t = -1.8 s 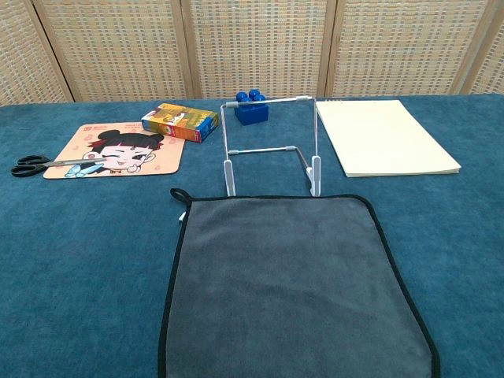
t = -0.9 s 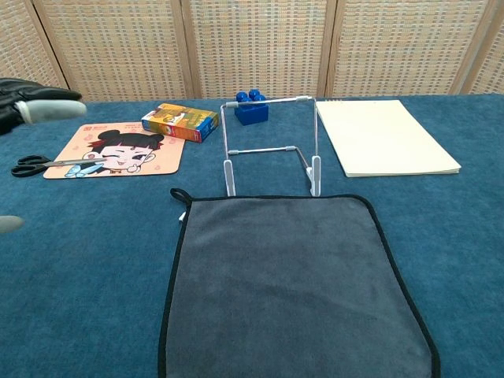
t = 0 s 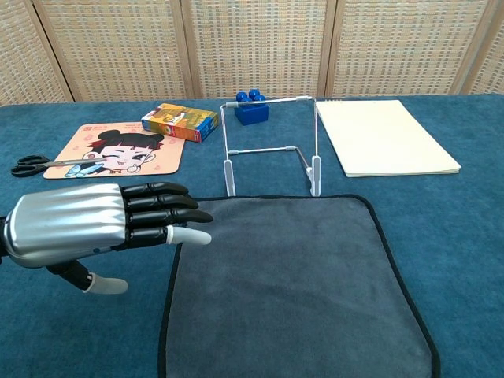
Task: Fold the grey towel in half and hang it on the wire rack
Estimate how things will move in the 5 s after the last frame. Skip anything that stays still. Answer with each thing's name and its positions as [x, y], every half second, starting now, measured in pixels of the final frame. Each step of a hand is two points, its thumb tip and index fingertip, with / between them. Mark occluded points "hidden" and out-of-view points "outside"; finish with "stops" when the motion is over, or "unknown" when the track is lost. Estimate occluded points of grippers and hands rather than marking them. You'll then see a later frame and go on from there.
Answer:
five-fingered robot hand: [126, 287]/[209, 239] [160, 287]/[241, 245] [176, 286]/[254, 246] [175, 282]/[250, 243] [171, 278]/[244, 241] [170, 278]/[242, 241] [172, 281]/[244, 246] [174, 277]/[241, 250] [183, 270]/[236, 256] [186, 275]/[202, 277] [189, 273]/[199, 277]

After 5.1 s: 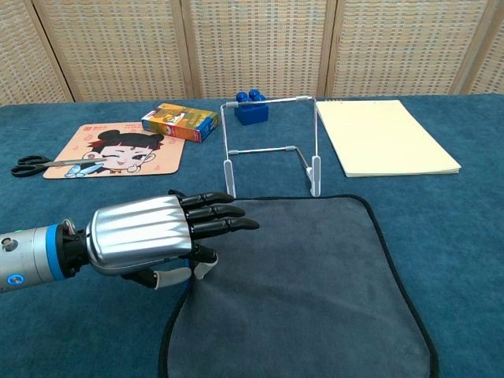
grey and blue towel: [293, 290] [286, 290] [237, 290] [175, 289] [139, 287] [145, 288] [176, 288] [189, 288] stops
five-fingered robot hand: [190, 272]/[198, 276] [173, 266]/[181, 270] [123, 259]/[131, 263] [61, 258]/[70, 262] [30, 251]/[39, 255] [76, 237]/[85, 241] [157, 228]/[165, 233] [217, 244]/[224, 248] [235, 258]/[243, 261] [223, 213]/[277, 155] [157, 173]/[194, 129]

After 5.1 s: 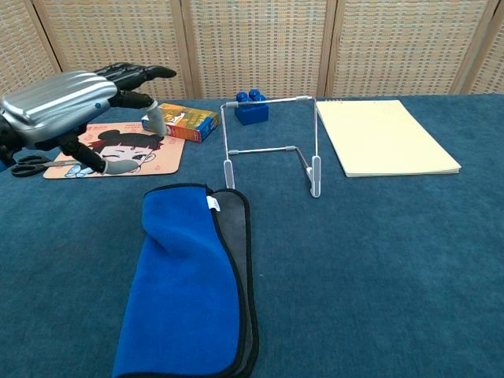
five-fingered robot hand: [136, 165]/[161, 134] [108, 192]/[124, 173] [141, 199]/[157, 183] [150, 196]/[158, 188] [161, 188]/[165, 183] [168, 187]/[194, 153] [160, 186]/[184, 154] [159, 191]/[165, 175] [169, 201]/[168, 183] [172, 206]/[170, 187] [170, 212]/[171, 192]

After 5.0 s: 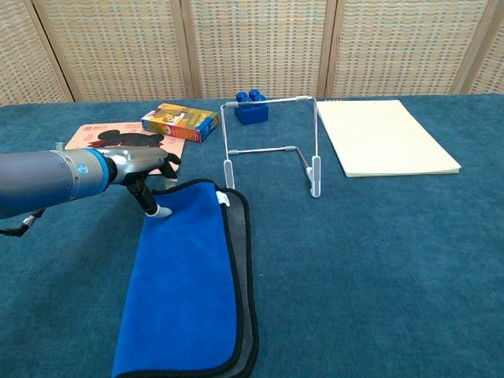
grey and blue towel: [192, 286] [192, 286] [192, 280] [208, 244] [252, 190] [296, 132] [311, 84] [294, 81] [280, 86] [275, 98] [274, 114]
five-fingered robot hand: [170, 212]/[171, 192] [169, 210]/[170, 195] [180, 193]/[180, 179] [196, 143]/[194, 126] [239, 94]/[235, 76] [286, 43]/[277, 24] [302, 9]/[293, 0] outside [264, 7]/[260, 1] [256, 24]/[254, 13] [254, 44]/[252, 33]

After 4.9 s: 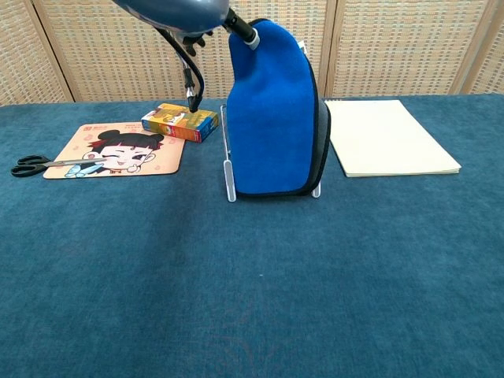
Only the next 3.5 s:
grey and blue towel: [275, 116] [272, 107] [270, 115] [271, 126] [273, 137] stops
five-fingered robot hand: [255, 46]/[254, 35] [248, 36]/[247, 25] [235, 59]/[235, 47] [233, 75]/[226, 62] [238, 62]/[203, 38] [227, 31]/[189, 0] outside outside

